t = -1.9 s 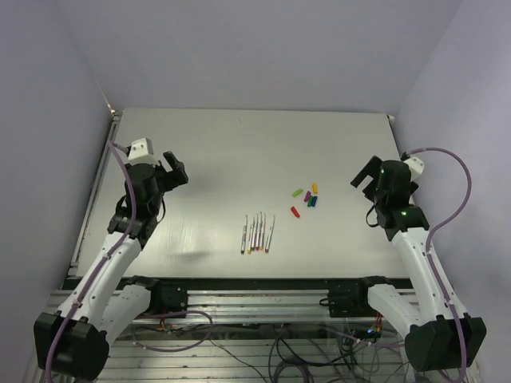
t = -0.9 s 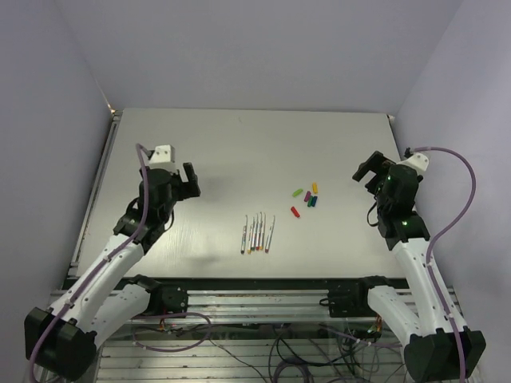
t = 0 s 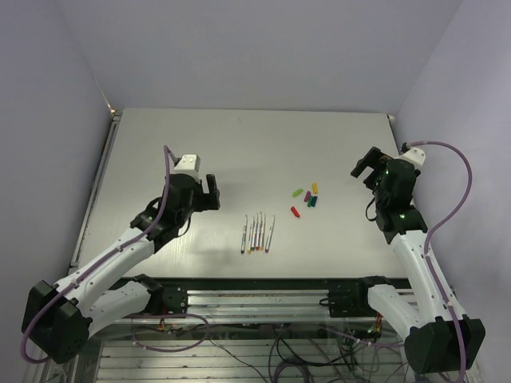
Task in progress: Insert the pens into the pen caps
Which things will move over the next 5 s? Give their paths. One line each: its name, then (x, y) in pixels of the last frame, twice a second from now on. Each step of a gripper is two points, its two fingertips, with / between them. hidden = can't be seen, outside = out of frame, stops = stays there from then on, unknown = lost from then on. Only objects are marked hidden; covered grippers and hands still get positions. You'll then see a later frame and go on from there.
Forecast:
white pen with blue end: (244, 235) (244, 235) (244, 235) (244, 235) (244, 235) (241, 234) (239, 234) (239, 234) (238, 229) (236, 220) (235, 210)
robot's left gripper: (193, 191)/(218, 192) (202, 201)/(225, 202) (225, 208)/(248, 214) (233, 219)/(241, 221) (237, 234)/(245, 236) (236, 235)/(244, 237) (237, 236)/(243, 238) (237, 236)/(242, 238) (238, 236)/(240, 237) (233, 232)/(234, 232) (234, 212)/(235, 212)
robot's right gripper: (360, 161)/(387, 175) (354, 165)/(380, 179) (354, 171)/(379, 186) (353, 173)/(378, 188) (355, 173)/(380, 189) (356, 174)/(382, 189) (356, 174)/(382, 190) (356, 174)/(382, 190) (357, 175)/(382, 190) (351, 184)/(377, 198) (339, 192)/(358, 203)

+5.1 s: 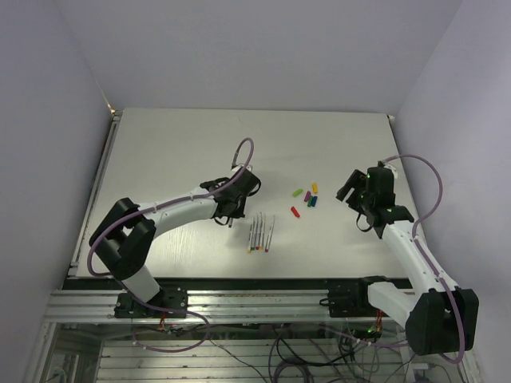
robot's right gripper: (340, 192)/(357, 202) (323, 203)/(338, 209) (314, 203)/(326, 206) (314, 200)/(324, 203) (312, 196)/(322, 199) (312, 196)/(322, 199) (314, 190)/(325, 193) (315, 192)/(325, 195) (316, 195)/(326, 199) stops

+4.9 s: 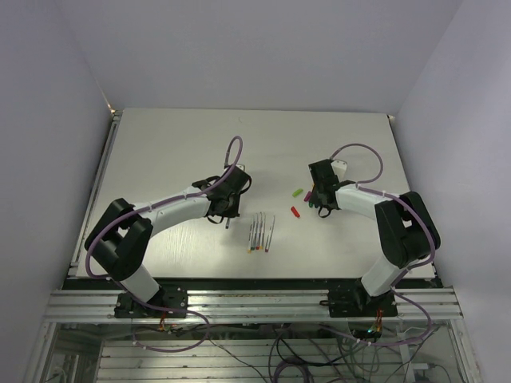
white pen with blue end: (232, 209) (232, 209) (232, 208) (240, 200) (273, 176) (285, 177) (287, 175) stops
blue pen cap: (315, 202) (314, 202) (314, 202) hidden (314, 155) (305, 137) (299, 139) (295, 140) stops
robot's left gripper: (231, 212)/(231, 212) (230, 212)/(231, 212) (230, 212)/(231, 212) (239, 204)/(240, 204) (274, 182)/(274, 182) (286, 184)/(286, 184) (287, 181)/(288, 181) stops
robot's right gripper: (316, 200)/(324, 202) (316, 200)/(321, 201) (314, 200)/(316, 201) (324, 186)/(326, 187) (316, 148)/(318, 148) (306, 130)/(308, 130) (299, 132)/(301, 132) (297, 135)/(298, 136) stops

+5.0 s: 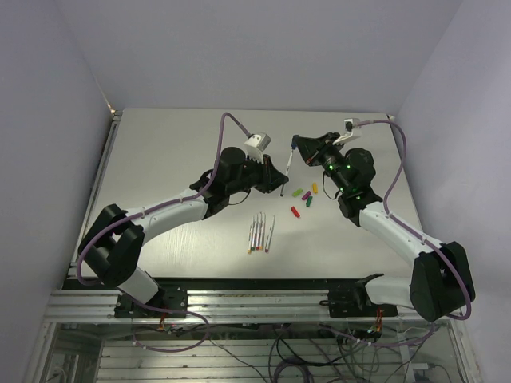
white pen with blue end: (287, 172) (287, 172) (286, 169) (284, 173) (279, 168) (274, 161) (262, 172) (245, 172) (240, 174) (240, 174) hidden
blue pen cap: (295, 142) (294, 145) (289, 151) (287, 155) (282, 151) (274, 143) (262, 155) (244, 158) hidden hidden hidden
robot's left gripper: (287, 180)/(288, 180) (287, 179)/(288, 180) (287, 176)/(288, 176) (284, 177)/(284, 177) (279, 173)/(279, 174) (275, 166)/(275, 166) (262, 175)/(262, 175) (247, 176)/(247, 176) (239, 177)/(242, 177) (232, 176)/(245, 175) (233, 191)/(248, 193)
robot's right gripper: (295, 138)/(297, 138) (295, 141)/(296, 141) (289, 146)/(291, 146) (287, 152)/(289, 152) (283, 152)/(284, 152) (275, 156)/(284, 156) (294, 126)/(319, 129) (305, 145)/(329, 151) (305, 149)/(327, 156) (303, 151)/(325, 157) (309, 159)/(330, 165)

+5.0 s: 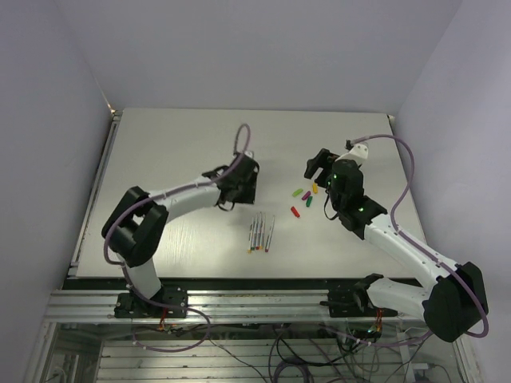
white pen with yellow end: (252, 235) (252, 235) (252, 235) (252, 235) (251, 235) (249, 235) (246, 234) (245, 233) (245, 233) (240, 233) (235, 221)
robot's left gripper: (235, 197)/(250, 199) (236, 225)/(241, 226) (240, 228)/(246, 230) (244, 233)/(250, 235) (247, 233)/(253, 236) (246, 234)/(252, 237) (244, 235)/(250, 238) (244, 236)/(248, 237) (245, 237)/(245, 237) (239, 234)/(239, 234) (234, 220)/(234, 220)
robot's right gripper: (310, 160)/(331, 167) (312, 166)/(332, 173) (311, 168)/(330, 175) (309, 170)/(328, 176) (309, 170)/(327, 176) (309, 170)/(327, 176) (309, 170)/(327, 176) (309, 171)/(327, 178) (309, 171)/(327, 178) (307, 173)/(322, 178) (295, 179)/(307, 182)

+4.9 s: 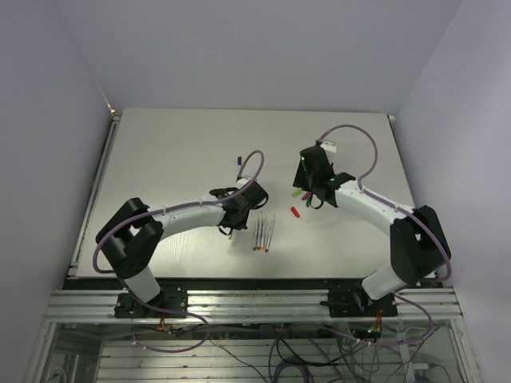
white pen with yellow end: (236, 223) (234, 216) (234, 214) (235, 216) (235, 218) (235, 218) (234, 216) (233, 214) (234, 213) (250, 193) (275, 174)
light green pen cap: (297, 192) (297, 192) (297, 192) (297, 192) (297, 192) (296, 192) (295, 192) (294, 192) (293, 191) (292, 170) (294, 150)
robot's left gripper: (235, 223)/(235, 223) (233, 214)/(233, 214) (234, 216)/(234, 216) (235, 218)/(235, 218) (235, 221)/(235, 221) (235, 219)/(235, 219) (234, 218)/(234, 218) (233, 217)/(233, 217) (235, 215)/(235, 215) (246, 196)/(246, 196) (276, 178)/(276, 178)
robot's right gripper: (298, 179)/(312, 183) (290, 184)/(301, 187) (288, 189)/(299, 192) (292, 188)/(302, 192) (295, 188)/(305, 192) (293, 188)/(301, 191) (291, 190)/(300, 193) (293, 191)/(296, 192) (293, 190)/(294, 190) (293, 160)/(294, 161) (295, 146)/(297, 146)

